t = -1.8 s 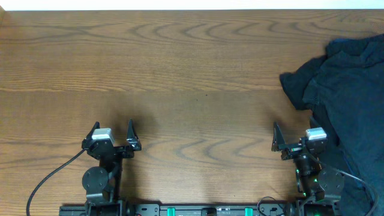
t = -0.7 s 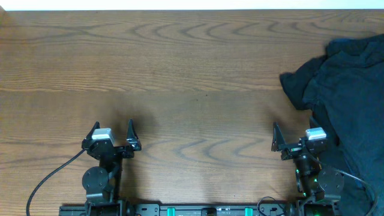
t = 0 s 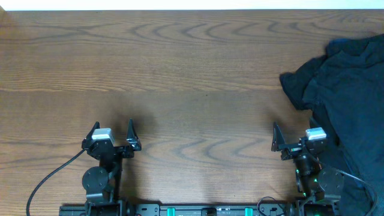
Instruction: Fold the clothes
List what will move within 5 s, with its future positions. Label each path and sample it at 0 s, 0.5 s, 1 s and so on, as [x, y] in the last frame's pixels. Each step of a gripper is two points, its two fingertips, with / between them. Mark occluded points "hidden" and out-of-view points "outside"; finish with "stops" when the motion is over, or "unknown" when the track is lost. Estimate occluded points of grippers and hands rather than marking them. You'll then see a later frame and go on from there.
robot's right gripper: [276, 122]/[309, 117] [276, 122]/[309, 117] [276, 122]/[309, 117] [276, 122]/[309, 117] [276, 122]/[309, 117] [276, 122]/[309, 117] [276, 122]/[309, 117] [279, 121]/[309, 119] [300, 95]/[335, 101] [318, 76]/[343, 83] [319, 88]/[332, 94]

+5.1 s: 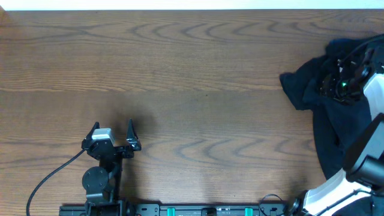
dark teal t-shirt: [354, 105] [354, 105] [354, 105] [354, 105] [354, 105] [354, 104] [334, 107] [280, 110] [252, 116] stops
robot's right gripper: [317, 90]/[329, 95] [311, 91]/[321, 95] [309, 88]/[316, 91] [311, 91]/[318, 95] [314, 92]/[314, 92] [314, 75]/[314, 75] [252, 77]/[252, 77] [168, 103]/[168, 103] [148, 123]/[149, 122] [144, 118]/[156, 110] [218, 74]/[233, 70]

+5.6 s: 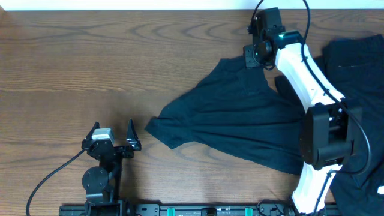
robot's left gripper: [99, 123]/[131, 120] [99, 123]/[131, 120] [99, 123]/[131, 120] [99, 123]/[131, 120] [99, 123]/[131, 120] [101, 124]/[132, 120] [134, 127]/[159, 132] [143, 112]/[166, 114] [157, 113]/[180, 117] [156, 98]/[181, 104] [175, 97]/[175, 98]
robot's right gripper: [247, 59]/[258, 58] [237, 74]/[248, 73] [238, 76]/[244, 75] [238, 74]/[247, 73] [238, 74]/[247, 73] [242, 68]/[243, 68] [265, 58]/[265, 58] [282, 48]/[282, 48] [284, 42]/[287, 41] [278, 42]/[295, 41] [304, 11]/[341, 11]

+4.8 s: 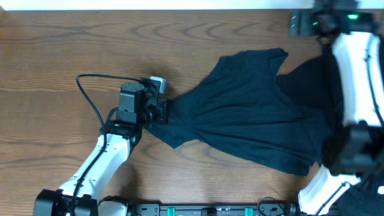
dark teal t-shirt: [251, 113] [251, 113] [251, 113] [251, 113] [229, 112] [212, 111] [208, 110] stops
robot's left gripper: [169, 100]/[171, 101] [175, 99]/[176, 99] [181, 104]/[181, 104] [178, 106]/[178, 107] [151, 103]/[152, 103] [133, 107]/[133, 106] [118, 103]/[120, 102] [104, 114]/[130, 101] stops
robot's right gripper: [294, 19]/[327, 18] [301, 17]/[336, 17] [301, 17]/[336, 17] [301, 17]/[336, 17] [301, 17]/[336, 17] [301, 17]/[336, 17] [301, 17]/[336, 17] [301, 17]/[336, 17] [296, 42]/[297, 42] [247, 65]/[247, 65] [244, 70]/[244, 70]

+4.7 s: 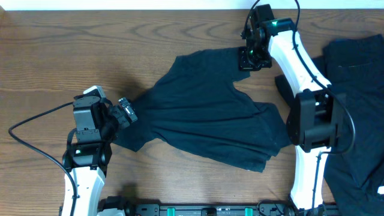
dark teal t-shirt: [208, 110] [208, 110] [208, 110] [212, 105] [215, 102] stops
robot's right gripper: [244, 68]/[244, 68] [244, 72]/[244, 72] [244, 72]/[244, 72] [249, 54]/[249, 54] [251, 42]/[251, 42] [274, 35]/[274, 35] [288, 71]/[288, 71] [278, 91]/[278, 91] [282, 90]/[282, 90] [316, 95]/[316, 95] [309, 68]/[315, 72]

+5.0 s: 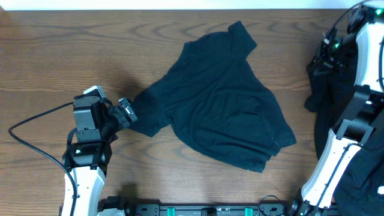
robot's left gripper: [104, 114]/[130, 102] [104, 114]/[130, 102] [104, 114]/[130, 102] [104, 114]/[130, 102] [104, 114]/[130, 102] [104, 114]/[130, 102] [104, 114]/[130, 102] [116, 100]/[137, 94] [166, 67]/[166, 67] [165, 80]/[166, 80] [149, 85]/[150, 85]
robot's right gripper: [309, 68]/[315, 72] [277, 65]/[283, 67] [276, 103]/[276, 103] [278, 115]/[278, 115] [280, 106]/[280, 106] [288, 88]/[288, 88] [293, 63]/[302, 64] [293, 46]/[325, 51] stops

